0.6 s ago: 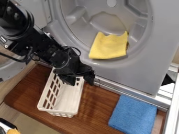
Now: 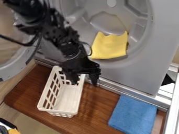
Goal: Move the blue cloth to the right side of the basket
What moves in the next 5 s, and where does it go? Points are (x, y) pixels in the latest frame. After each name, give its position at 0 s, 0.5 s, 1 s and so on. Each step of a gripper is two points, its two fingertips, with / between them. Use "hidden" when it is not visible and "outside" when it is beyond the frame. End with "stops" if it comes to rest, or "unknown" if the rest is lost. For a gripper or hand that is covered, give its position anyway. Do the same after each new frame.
blue cloth: (134, 116) (134, 116) (134, 116) (134, 116) (134, 116) (131, 115) (123, 112) (112, 109) (102, 106) (93, 105) (90, 104)
white plastic basket: (62, 91) (62, 91) (62, 91) (62, 91) (62, 91) (62, 91) (62, 91) (62, 91) (60, 91) (56, 91) (55, 91)
black robot gripper: (74, 84)/(95, 85) (90, 91)/(110, 96) (106, 99)/(125, 108) (122, 106)/(140, 119) (125, 112)/(141, 127) (122, 113)/(137, 127) (113, 108)/(127, 122) (100, 105)/(116, 116) (89, 104)/(106, 113) (81, 102)/(97, 110) (83, 95)/(100, 104)

